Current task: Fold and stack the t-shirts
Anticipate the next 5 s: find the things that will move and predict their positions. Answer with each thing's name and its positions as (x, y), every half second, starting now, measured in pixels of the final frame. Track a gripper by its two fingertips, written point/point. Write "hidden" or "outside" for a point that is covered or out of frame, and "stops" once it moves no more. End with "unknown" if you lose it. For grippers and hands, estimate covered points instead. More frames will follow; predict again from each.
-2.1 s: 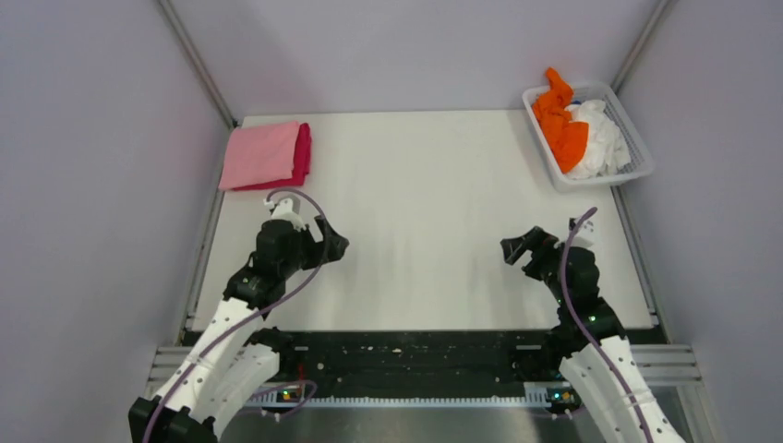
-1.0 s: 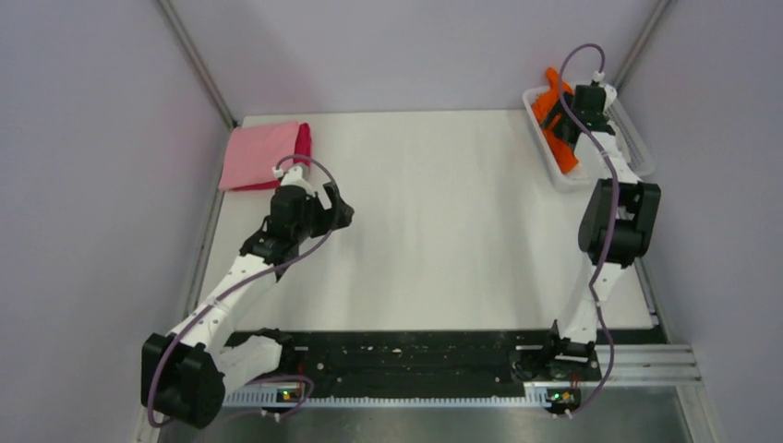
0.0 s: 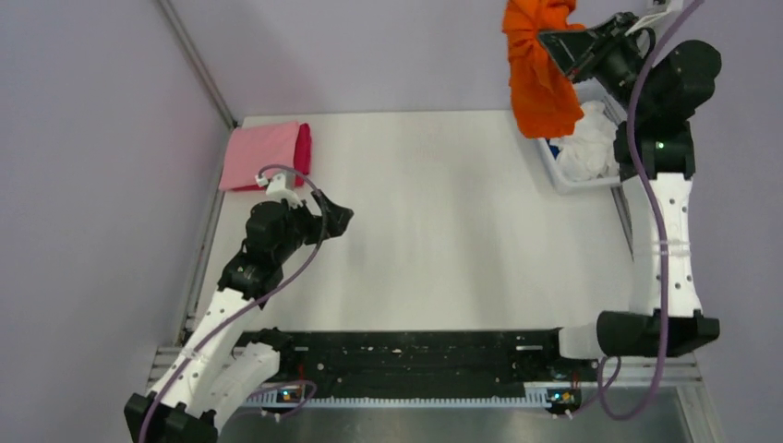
orange t-shirt: (540, 64) (436, 198) (431, 242) (431, 242) (434, 241) (434, 241) (420, 222) (403, 200) (397, 168) (406, 118) (411, 141)
robot's left gripper: (322, 217)/(350, 210) (290, 233)/(320, 221) (311, 261)/(340, 247) (337, 242)/(361, 230) (352, 235)/(369, 227) (371, 223)/(371, 223) (345, 186)/(345, 186) (266, 107)/(266, 107) (288, 34)/(288, 34) outside (319, 207)/(319, 207)
robot's right gripper: (540, 33)/(542, 33) (438, 149)/(438, 149) (478, 223)/(511, 229) (403, 302)/(430, 285) (405, 303)/(421, 296) (434, 297)/(435, 297) (463, 228)/(463, 228) (501, 138)/(502, 138) (513, 60)/(513, 60) outside (481, 212)/(481, 212)

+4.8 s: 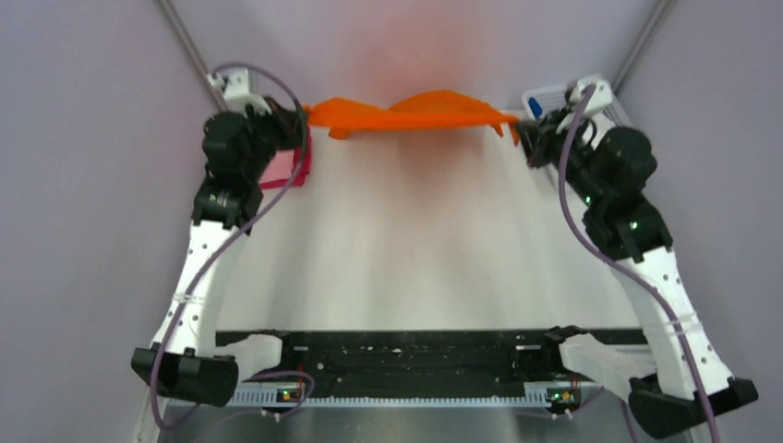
orange t-shirt: (411, 114) (412, 183) (409, 220) (405, 226) (399, 230) (409, 242) (413, 260) (414, 261) (420, 249) (433, 209) (434, 206)
robot's left gripper: (303, 112)/(303, 112) (317, 269)/(317, 269) (277, 268)/(289, 257) (291, 254)/(316, 230) (334, 262)/(358, 241) (340, 218)/(363, 199) (306, 243)/(334, 226) (323, 219)/(351, 203) (337, 207)/(363, 192) (343, 172)/(366, 156) (318, 180)/(346, 165)
robot's right gripper: (517, 120)/(518, 120) (460, 298)/(460, 298) (383, 350)/(397, 334) (390, 266)/(413, 251) (435, 202)/(464, 205) (434, 277)/(463, 278) (433, 241)/(465, 242) (449, 220)/(480, 224) (459, 196)/(487, 204) (475, 154)/(501, 164) (486, 174)/(517, 179)

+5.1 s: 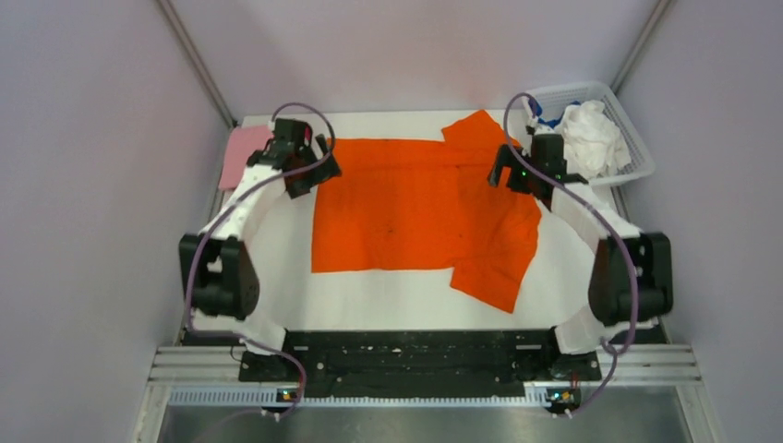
orange t-shirt: (434, 206) (434, 206) (434, 206) (434, 206) (434, 207) (433, 214) (431, 225) (429, 217) (426, 204) stops
robot's left gripper: (311, 191)/(339, 175) (305, 284)/(323, 273) (311, 272)/(321, 265) (317, 264)/(317, 264) (313, 266)/(313, 266) (312, 265)/(312, 265) (303, 281)/(303, 281) (309, 255)/(309, 255) (306, 228)/(306, 228) (302, 222)/(314, 213) (312, 213)/(336, 193)
robot's right gripper: (488, 179)/(520, 184) (505, 246)/(538, 258) (508, 252)/(540, 265) (500, 262)/(534, 273) (482, 294)/(507, 299) (496, 301)/(499, 302) (485, 328)/(486, 328) (481, 268)/(481, 268) (492, 217)/(492, 217) (482, 189)/(497, 190) (466, 202)/(497, 208)

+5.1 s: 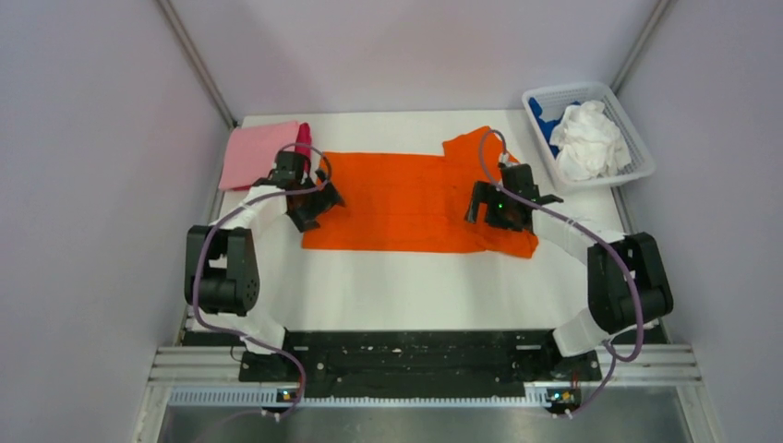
orange t-shirt: (426, 199) (426, 198) (432, 232) (433, 251) (433, 251) (433, 251) (433, 251) (433, 251) (433, 251) (432, 254) (429, 263)
robot's left gripper: (319, 225)/(344, 205) (320, 239)/(344, 220) (317, 276)/(342, 255) (316, 301)/(339, 278) (305, 271)/(331, 249) (298, 201)/(318, 188) (310, 203)/(319, 198) (323, 206)/(323, 206) (322, 207)/(322, 207) (319, 213)/(319, 213) (308, 230)/(308, 230)
robot's right gripper: (466, 218)/(497, 224) (470, 221)/(500, 228) (480, 260)/(510, 270) (487, 270)/(518, 282) (485, 235)/(518, 244) (474, 178)/(505, 187) (469, 162)/(499, 169) (472, 165)/(499, 169) (484, 171)/(485, 171) (493, 174)/(494, 174) (511, 196)/(511, 196)

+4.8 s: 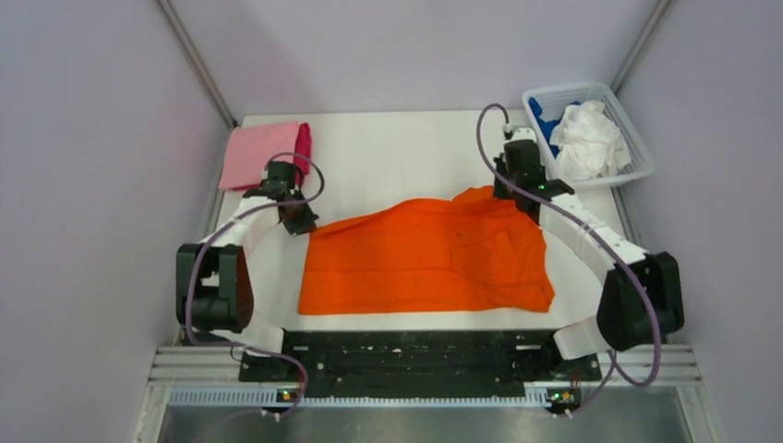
orange t-shirt: (431, 258) (426, 270) (425, 273) (425, 273) (425, 273) (425, 273) (424, 274) (422, 278) (422, 280) (422, 269) (408, 238)
robot's left gripper: (315, 229)/(315, 229) (305, 240)/(305, 240) (291, 265)/(308, 253) (300, 253)/(326, 232) (301, 261)/(328, 241) (302, 262)/(328, 242) (326, 260)/(353, 244) (323, 256)/(351, 241) (339, 258)/(367, 245) (342, 280)/(369, 268) (372, 288)/(400, 275)
robot's right gripper: (500, 184)/(501, 184) (519, 222)/(519, 222) (499, 277)/(526, 283) (472, 248)/(504, 255) (448, 258)/(477, 260) (436, 311)/(461, 299) (452, 264)/(484, 261) (452, 298)/(480, 296) (455, 275)/(485, 277) (468, 272)/(497, 286) (430, 174)/(456, 180)

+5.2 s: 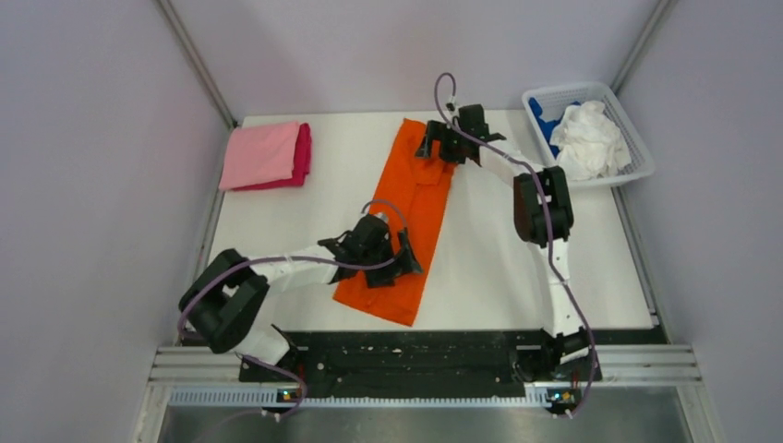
orange t-shirt: (403, 226) (412, 213) (412, 213) (412, 213) (413, 216) (414, 222) (415, 209) (415, 196) stops
robot's left gripper: (394, 282)/(422, 272) (428, 270)/(457, 264) (359, 277)/(392, 272) (363, 306)/(384, 302) (382, 305)/(382, 305) (379, 318)/(379, 318) (390, 258)/(390, 258) (384, 206)/(384, 206) (367, 199)/(394, 190) (356, 222)/(383, 211) (336, 266)/(364, 254)
robot's right gripper: (414, 158)/(437, 162) (397, 147)/(418, 145) (429, 186)/(459, 183) (444, 287)/(464, 286) (453, 300)/(454, 300) (450, 328)/(451, 328) (446, 260)/(447, 260) (451, 205)/(451, 205) (441, 188)/(456, 193) (432, 203)/(459, 206) (387, 203)/(413, 201)

